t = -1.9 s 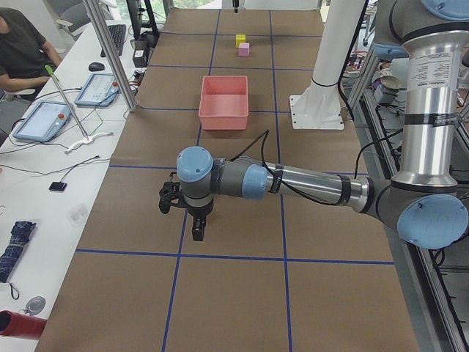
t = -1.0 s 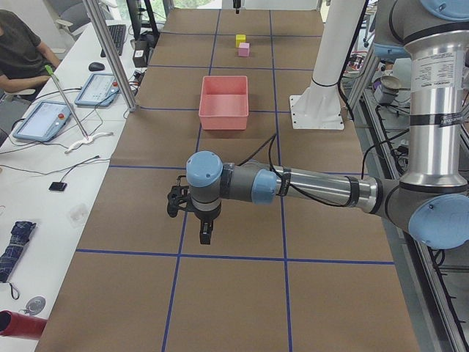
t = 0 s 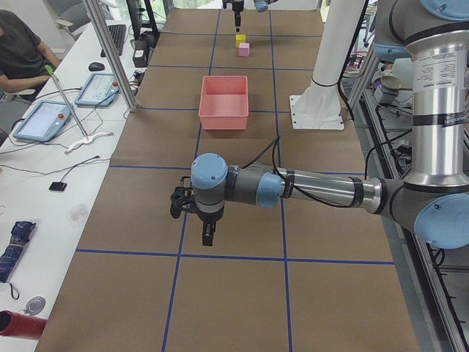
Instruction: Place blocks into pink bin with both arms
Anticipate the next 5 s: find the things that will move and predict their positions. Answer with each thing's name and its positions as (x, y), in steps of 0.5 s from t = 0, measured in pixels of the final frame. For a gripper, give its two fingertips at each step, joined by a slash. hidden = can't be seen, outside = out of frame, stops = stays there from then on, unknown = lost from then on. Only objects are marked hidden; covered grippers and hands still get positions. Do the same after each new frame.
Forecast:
yellow block: (240, 41) (240, 41) (240, 41) (239, 38) (238, 35) (236, 33) (233, 44) (229, 56) (228, 69) (231, 83) (230, 93)
robot's left gripper: (209, 241)/(213, 215) (208, 240)/(213, 214) (208, 240)/(212, 214) (207, 239)/(212, 214) (207, 239)/(212, 213) (207, 238)/(212, 213) (207, 232)/(211, 207) (203, 205)/(205, 182) (210, 184)/(206, 164) (219, 179)/(212, 162) (225, 186)/(217, 171)
robot's right gripper: (238, 31)/(237, 26) (238, 36)/(237, 30) (239, 39)/(239, 33) (241, 41)/(240, 35) (241, 43)/(240, 38) (237, 33)/(237, 30) (224, 25)/(225, 22) (222, 48)/(225, 45) (227, 73)/(231, 69) (229, 83)/(232, 79) (229, 87)/(233, 80)

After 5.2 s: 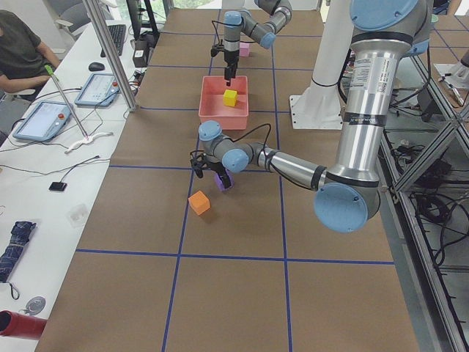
purple block: (224, 180) (223, 160) (221, 140) (221, 123) (224, 112) (228, 102) (229, 104) (230, 109) (231, 114) stops
robot's left gripper: (226, 188)/(219, 173) (227, 185)/(220, 172) (225, 169)/(221, 161) (221, 116)/(217, 108) (223, 99)/(219, 91) (230, 102)/(227, 96) (234, 105)/(231, 98) (236, 106)/(233, 99) (237, 106)/(232, 95) stops
robot's right gripper: (229, 87)/(233, 79) (226, 84)/(231, 77) (219, 67)/(224, 61) (221, 54)/(225, 46) (228, 44)/(230, 36) (235, 42)/(237, 34) (237, 46)/(239, 39) (241, 51)/(243, 44) (243, 51)/(244, 44) stops

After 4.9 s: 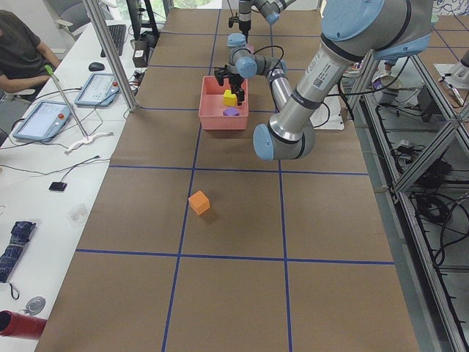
pink block: (248, 51) hidden hidden (222, 65) (219, 77) (215, 94) (213, 105) (213, 110) stops
orange block: (199, 202) (199, 202) (199, 202) (199, 202) (199, 202) (199, 202) (199, 202) (199, 202) (199, 203) (198, 199) (197, 183)
robot's left gripper: (239, 106)/(234, 95) (236, 103)/(231, 91) (225, 116)/(224, 102) (208, 158)/(212, 141) (193, 190)/(198, 172) (191, 200)/(193, 182) (194, 203)/(189, 186) (200, 209)/(192, 192) (203, 209)/(195, 193) (207, 209)/(199, 193) (203, 188)/(199, 178)
robot's right gripper: (244, 51)/(246, 45) (245, 53)/(248, 48) (238, 50)/(240, 47) (220, 58)/(224, 55) (216, 83)/(221, 79) (212, 97)/(217, 93) (208, 97)/(217, 91) (206, 95)/(216, 89) (207, 94)/(216, 89) (208, 92)/(217, 87) (209, 71)/(217, 67)

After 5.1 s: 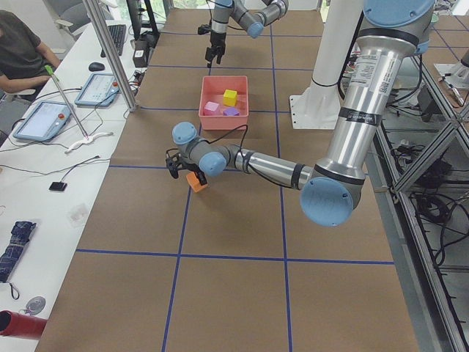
orange block: (196, 181) (206, 134) (215, 92) (230, 94) (238, 97) (238, 101) stops
robot's left gripper: (203, 182)/(199, 172) (209, 118)/(203, 108) (233, 88)/(227, 81) (244, 94)/(239, 88) (244, 100)/(237, 91) (241, 96)/(233, 84) (232, 125)/(229, 111) (211, 173)/(216, 155) (194, 226)/(202, 204) (194, 243)/(202, 219) (194, 243)/(200, 219)
robot's right gripper: (210, 68)/(218, 64) (216, 54)/(222, 49) (218, 50)/(223, 43) (219, 50)/(223, 43) (219, 50)/(223, 43) (219, 48)/(223, 42) (221, 36)/(224, 29) (227, 25)/(227, 19) (228, 19)/(228, 13) stops

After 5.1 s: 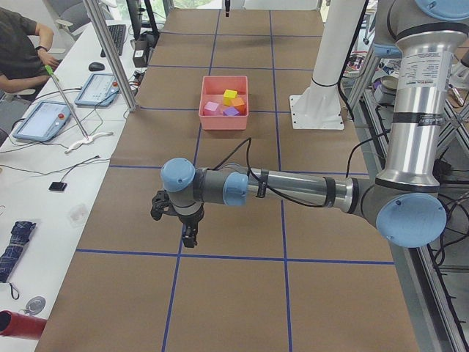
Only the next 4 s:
robot's left gripper: (194, 243)/(200, 218) (195, 242)/(198, 217) (196, 243)/(199, 218) (194, 246)/(198, 220) (194, 247)/(197, 221) (197, 246)/(200, 220) (204, 249)/(205, 222) stops

